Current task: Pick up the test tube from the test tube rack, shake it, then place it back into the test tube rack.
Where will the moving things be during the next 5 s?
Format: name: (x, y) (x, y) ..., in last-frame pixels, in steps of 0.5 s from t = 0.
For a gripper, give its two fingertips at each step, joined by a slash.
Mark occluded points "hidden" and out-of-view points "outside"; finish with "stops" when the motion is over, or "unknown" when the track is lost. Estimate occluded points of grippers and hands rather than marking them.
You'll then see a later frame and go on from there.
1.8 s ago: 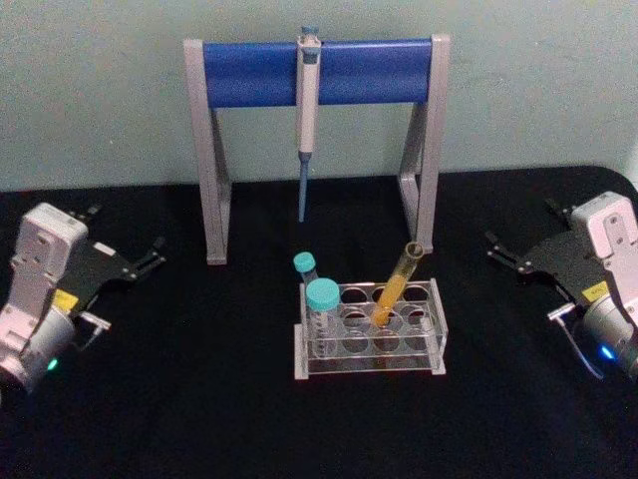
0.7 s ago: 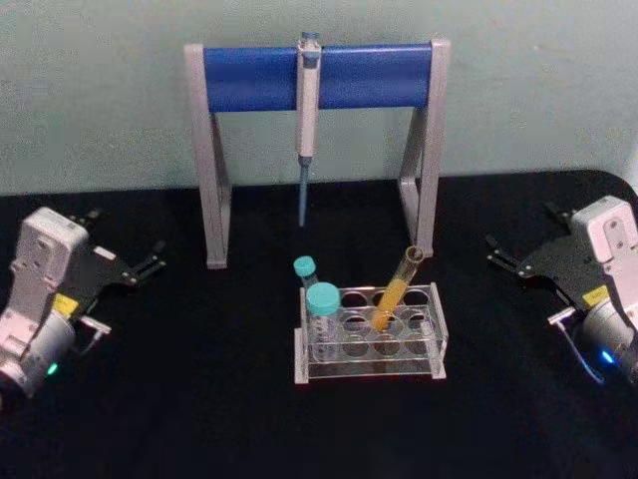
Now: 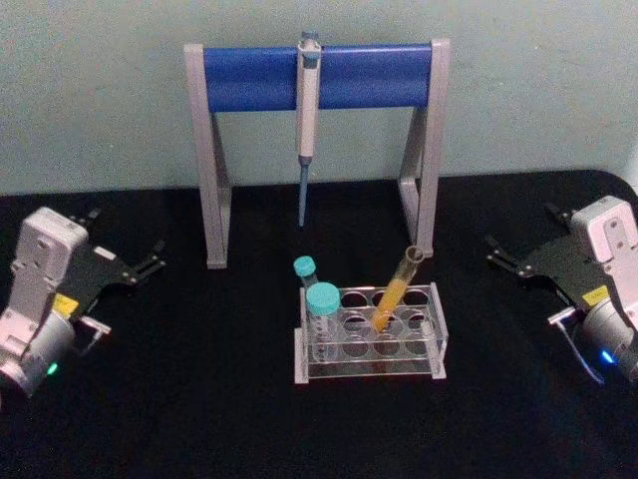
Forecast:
robot's right gripper: (496, 243)/(553, 212) (485, 244)/(542, 212) (477, 270)/(531, 235) (473, 297)/(526, 258) (442, 300)/(492, 259) (409, 298)/(456, 259) (394, 299)/(439, 262) (381, 297)/(425, 259) (375, 296)/(419, 258) (374, 296)/(418, 258) (382, 287)/(409, 264)

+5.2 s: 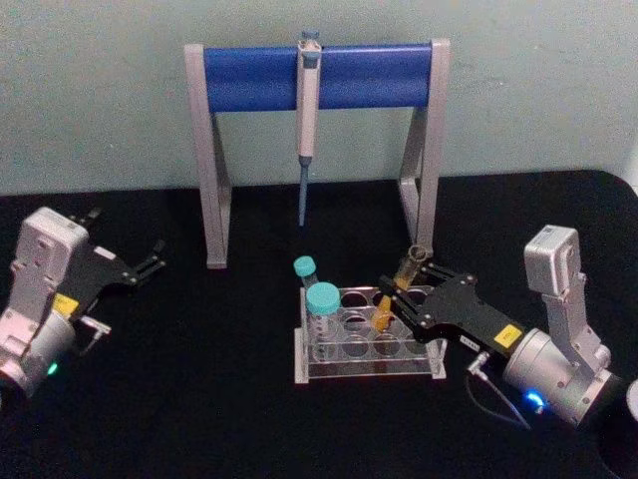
glass test tube with orange liquid: (399, 287) (400, 286) (401, 279) (400, 274) (405, 260) (404, 246) (409, 237) (432, 226) (408, 218) (395, 235) (436, 247)
robot's right gripper: (387, 284)/(406, 268) (392, 281)/(403, 272) (392, 280)/(403, 270) (391, 275)/(401, 265) (396, 260)/(406, 250) (394, 246)/(405, 235) (400, 236)/(410, 225) (422, 223)/(433, 213) (395, 213)/(406, 203) (378, 235)/(388, 223) (424, 243)/(435, 232)

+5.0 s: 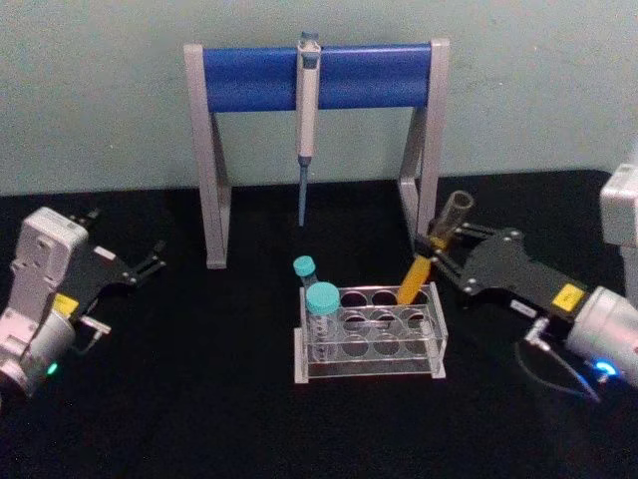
glass test tube with orange liquid: (436, 247) (471, 221) (421, 205) (394, 227) (423, 251) (449, 224) (414, 211) (403, 229) stops
robot's right gripper: (424, 243)/(435, 232) (460, 215)/(472, 205) (411, 203)/(422, 193) (378, 225)/(388, 215) (412, 252)/(423, 240) (438, 221)/(449, 211) (401, 211)/(411, 201) (394, 229)/(405, 218) stops

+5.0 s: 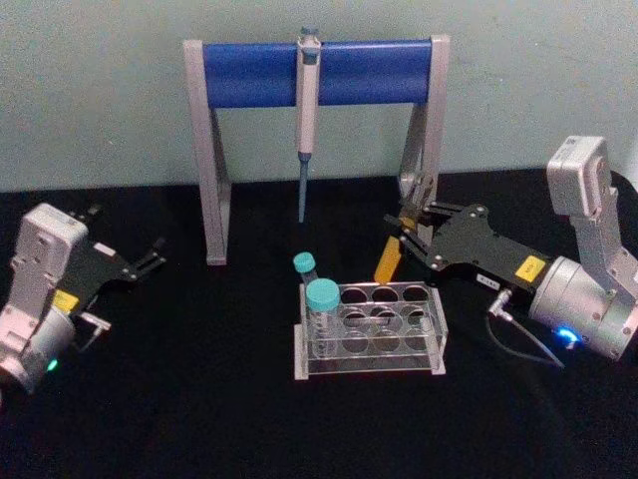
glass test tube with orange liquid: (404, 229) (406, 229) (431, 233) (435, 239) (439, 245) (443, 251) (438, 253) (433, 254) (432, 254) (432, 257) (430, 262)
robot's right gripper: (394, 227)/(405, 216) (397, 229)/(407, 217) (422, 233)/(432, 222) (429, 239)/(440, 228) (434, 246)/(444, 235) (432, 246)/(442, 236) (428, 249)/(437, 239) (423, 250)/(433, 239) (421, 255)/(431, 245) (421, 259)/(430, 248) (420, 262)/(429, 252)

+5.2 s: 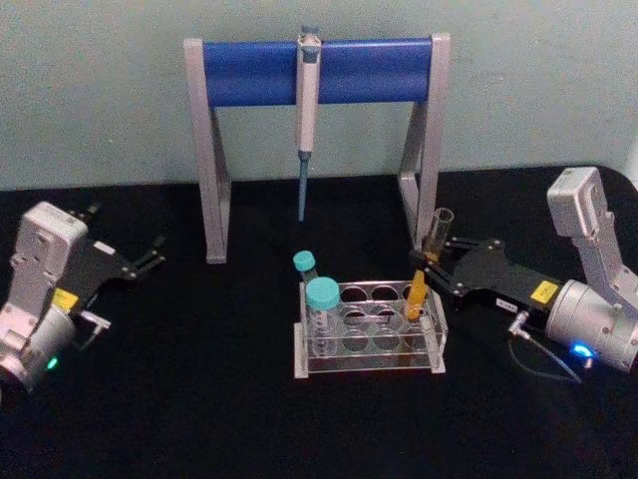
glass test tube with orange liquid: (430, 263) (427, 267) (426, 270) (427, 274) (432, 277) stops
robot's right gripper: (419, 263)/(429, 253) (418, 267)/(427, 257) (417, 271)/(426, 261) (416, 273)/(425, 263) (416, 273)/(426, 262) (405, 282)/(433, 252) (404, 280)/(443, 239) (417, 259)/(461, 220) (441, 230)/(491, 191) (488, 206)/(546, 179) (501, 227)/(560, 205)

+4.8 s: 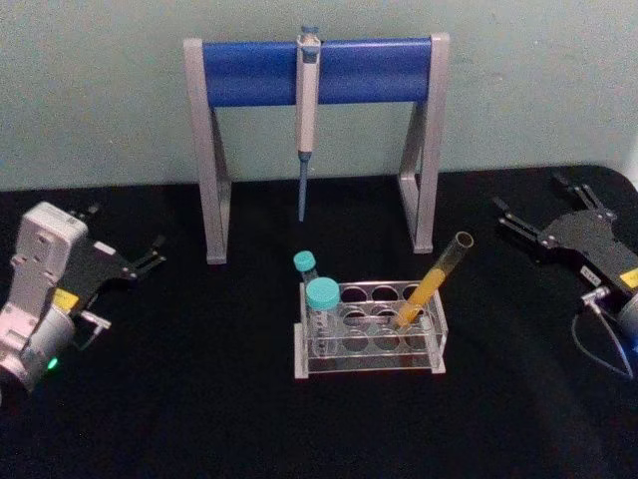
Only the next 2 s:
robot's right gripper: (499, 216)/(557, 193) (505, 238)/(563, 220) (494, 253)/(550, 234) (487, 258)/(542, 238) (488, 257)/(543, 237)

